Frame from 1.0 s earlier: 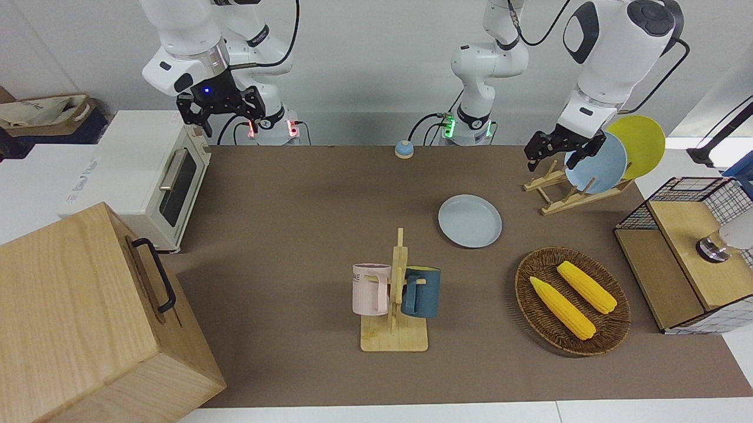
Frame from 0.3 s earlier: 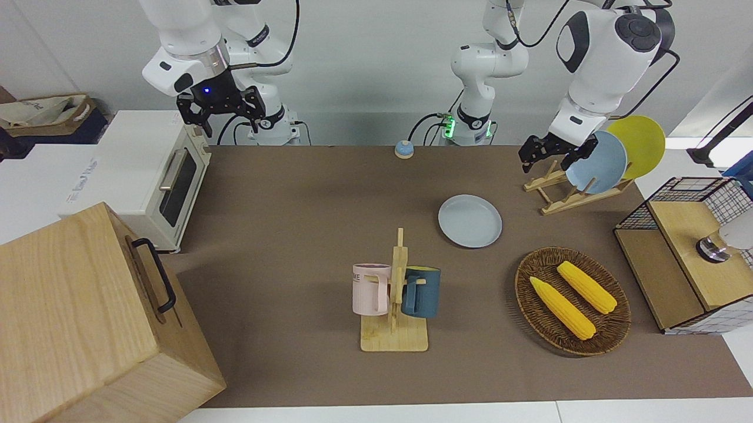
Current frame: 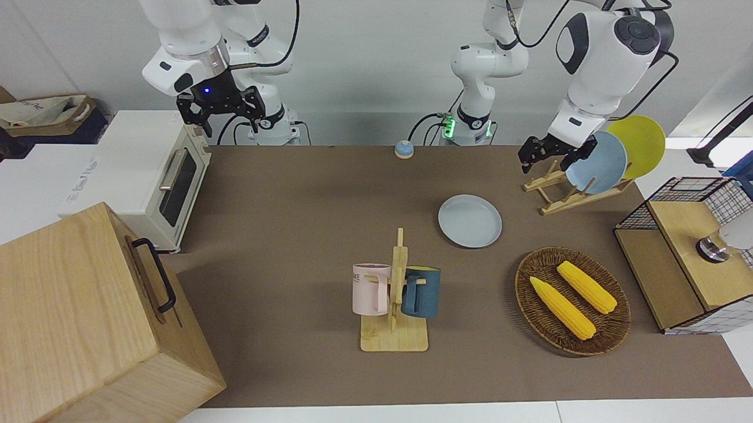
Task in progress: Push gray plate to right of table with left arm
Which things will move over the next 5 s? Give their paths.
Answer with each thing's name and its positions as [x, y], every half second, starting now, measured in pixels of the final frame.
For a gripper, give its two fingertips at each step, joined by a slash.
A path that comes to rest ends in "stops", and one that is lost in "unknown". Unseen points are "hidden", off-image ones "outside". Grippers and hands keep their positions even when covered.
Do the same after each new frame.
gray plate: [469, 221] [469, 221] [469, 221] [469, 221] [469, 221] [467, 222] [465, 222] [465, 223] [465, 224] [451, 227] [428, 230]
robot's left gripper: [518, 187]/[551, 185] [505, 206]/[535, 203] [498, 220]/[526, 218] [492, 224]/[520, 221] [482, 225]/[506, 224] [490, 226]/[497, 225] [493, 225]/[496, 225] [494, 225]/[495, 225] [492, 224]/[493, 224] [476, 225]/[477, 224] [452, 225]/[453, 224]

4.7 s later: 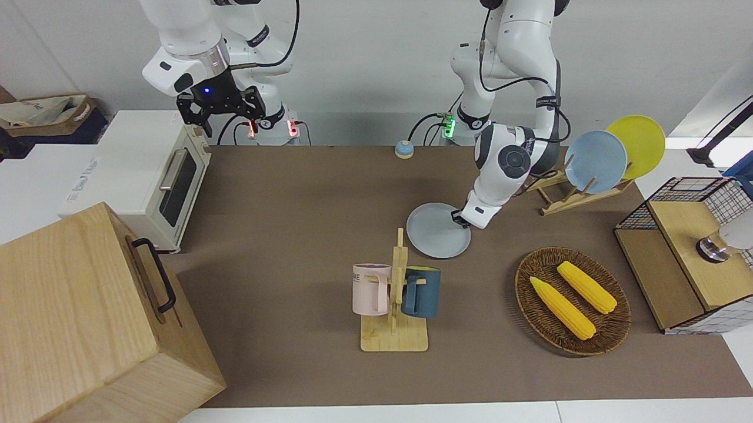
gray plate: [438, 230] [420, 229] [380, 226] [340, 222] [318, 216] [314, 216] [300, 211] stops
robot's left gripper: [466, 225]/[467, 225] [432, 223]/[433, 223] [399, 221]/[400, 220] [371, 213]/[372, 213] [345, 207]/[346, 207] [332, 201]/[333, 201] [327, 202]/[329, 201] [322, 205]/[343, 196] [333, 196]/[362, 185] [390, 180]/[422, 169] [443, 168]/[476, 157]

